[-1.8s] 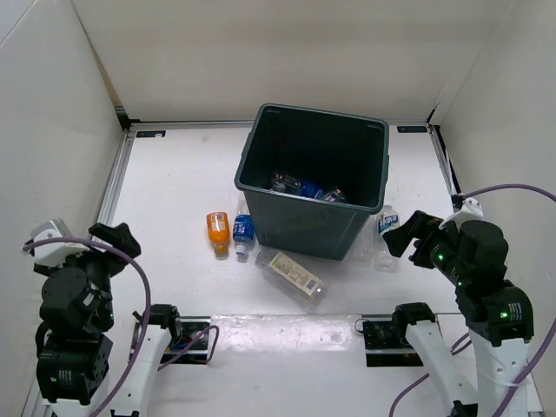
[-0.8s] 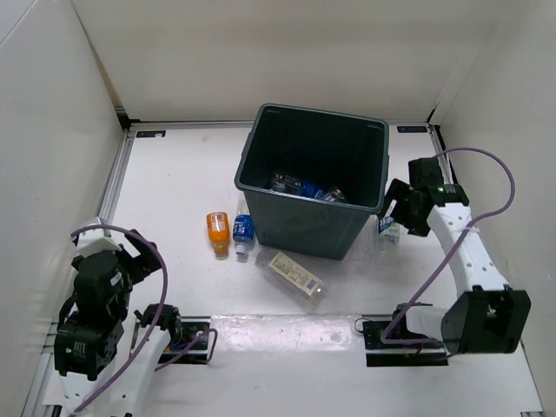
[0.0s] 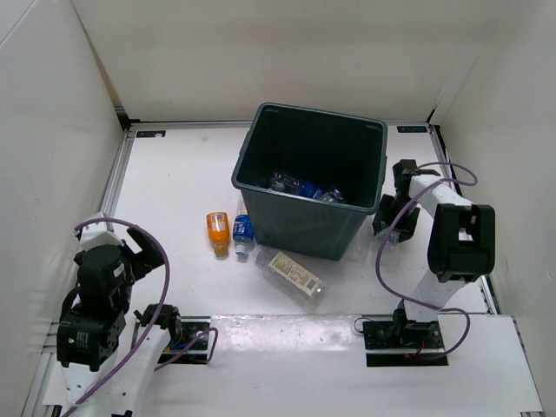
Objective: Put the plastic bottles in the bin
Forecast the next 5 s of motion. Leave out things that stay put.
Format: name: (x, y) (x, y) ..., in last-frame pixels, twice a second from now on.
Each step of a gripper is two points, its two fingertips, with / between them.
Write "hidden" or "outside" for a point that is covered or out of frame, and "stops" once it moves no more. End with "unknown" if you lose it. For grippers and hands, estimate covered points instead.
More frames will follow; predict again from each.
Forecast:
clear bottle with blue-green label: (388, 233) (405, 223) (433, 179) (380, 179) (324, 182) (314, 187) (314, 190) stops
small orange bottle: (218, 233) (218, 233) (218, 233) (218, 233) (218, 233) (218, 233) (218, 233) (218, 233) (218, 232) (213, 229) (192, 220)
robot's left gripper: (120, 258)/(153, 242) (120, 258)/(153, 242) (120, 258)/(153, 242) (122, 256)/(155, 241) (124, 255)/(157, 240) (124, 254)/(157, 239) (171, 227)/(199, 217) (197, 226)/(224, 219) (204, 224)/(228, 218) (203, 227)/(222, 221) (181, 205)/(202, 197)
robot's right gripper: (377, 235)/(396, 242) (391, 226)/(406, 234) (420, 178)/(435, 190) (402, 129)/(416, 137) (323, 135)/(351, 140) (384, 176)/(416, 185) (410, 245)/(441, 259) (403, 253)/(433, 259) (432, 251)/(445, 259) (423, 245)/(442, 256) (412, 250)/(441, 258)

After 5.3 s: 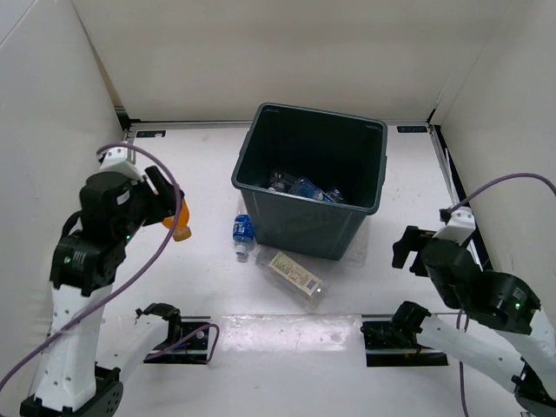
small orange bottle: (175, 214) (215, 176) (264, 136) (292, 122) hidden hidden hidden hidden hidden hidden hidden
bottle with blue label: (244, 226) (244, 226) (244, 226) (244, 226) (244, 226) (244, 226) (244, 226) (244, 226) (243, 225) (242, 225) (221, 222)
robot's left gripper: (157, 199)/(181, 192) (154, 181)/(178, 175) (214, 110)/(236, 106) (277, 115)/(308, 118) (171, 183)/(208, 185) (160, 239)/(195, 239) (164, 232)/(198, 228) (197, 216)/(222, 206) (230, 204)/(251, 197) (237, 212)/(257, 206) (233, 215)/(248, 211)

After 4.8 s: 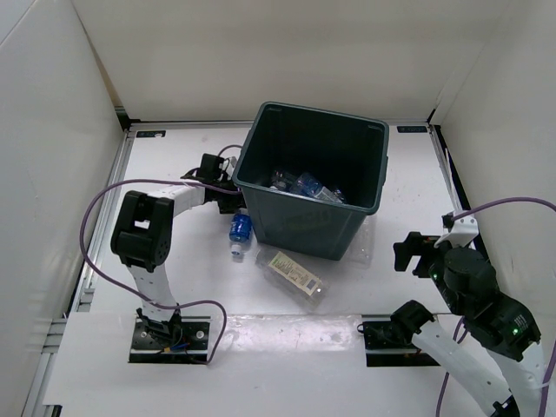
bottle with blue label: (242, 225) (200, 220) (162, 187) (239, 137) (285, 144) (312, 180) (314, 183) (314, 183) (314, 183) (313, 183) (307, 181)
robot's left gripper: (241, 212)/(255, 208) (209, 201)/(226, 197) (138, 169)/(161, 164) (238, 106)/(259, 106) (274, 92)/(305, 94) (190, 172)/(225, 174) (141, 247)/(177, 247) (122, 255)/(157, 251) (115, 257)/(150, 252) stops
robot's right gripper: (396, 243)/(430, 244) (398, 243)/(432, 244) (399, 242)/(433, 244) (394, 242)/(428, 243) (395, 242)/(428, 243) (397, 242)/(430, 244) (399, 242)/(432, 244) (400, 226)/(429, 243) (364, 221)/(382, 240) (349, 231)/(370, 248) (349, 226)/(367, 237)

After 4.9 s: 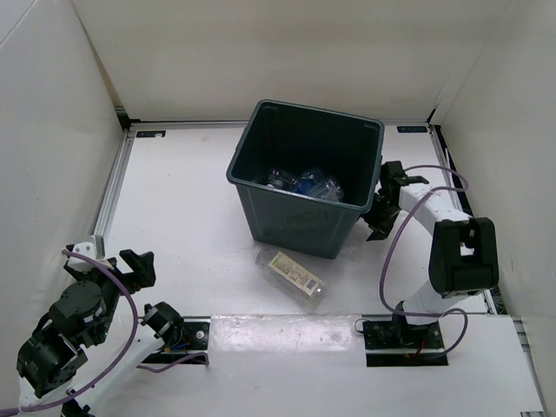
dark green bin: (306, 177) (292, 173) (267, 172) (263, 172) (262, 172) (262, 172) (262, 172) (262, 172) (262, 172) (262, 172) (253, 166)
clear bottle with blue-green label: (319, 191) (309, 187) (286, 185) (282, 184) (281, 184) (281, 184) hidden hidden hidden hidden hidden
bottle with blue label: (309, 182) (299, 178) (276, 176) (273, 176) (272, 176) (272, 176) (270, 176) (269, 175) (269, 175) (269, 175) (263, 170)
clear unlabelled bottle: (360, 231) (353, 227) (350, 229) (374, 215) (409, 167) (354, 112) (303, 126) (299, 154) (299, 154) (299, 154) (290, 151)
robot's right gripper: (350, 227)/(367, 239) (343, 225)/(362, 233) (342, 236)/(361, 236) (360, 231)/(379, 233) (400, 164)/(417, 177) (332, 121)/(354, 123) (292, 119)/(328, 117) (322, 204)/(355, 191) (303, 266)/(332, 254) (295, 275)/(321, 265) (273, 284)/(300, 276)

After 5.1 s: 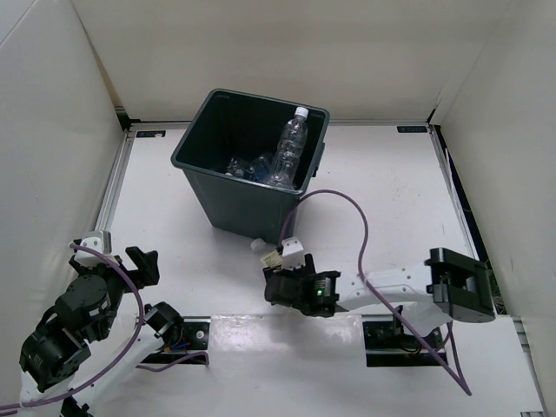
clear bottle with cream label: (281, 272) (277, 293) (294, 336) (300, 241) (281, 108) (244, 127) (246, 162) stops
robot's left gripper: (119, 255)/(154, 251) (119, 255)/(154, 251) (119, 256)/(154, 251) (118, 256)/(153, 252) (118, 256)/(153, 251) (119, 255)/(154, 250) (119, 255)/(155, 250) (123, 253)/(159, 249) (124, 252)/(160, 248) (134, 248)/(169, 247) (147, 244)/(181, 247)
robot's right gripper: (273, 287)/(299, 278) (277, 311)/(303, 301) (296, 374)/(322, 355) (303, 282)/(330, 260) (305, 94)/(336, 90) (240, 129)/(267, 124) (313, 144)/(344, 141) (395, 243)/(426, 243) (383, 252)/(411, 251) (398, 243)/(422, 248) (387, 248)/(418, 250)

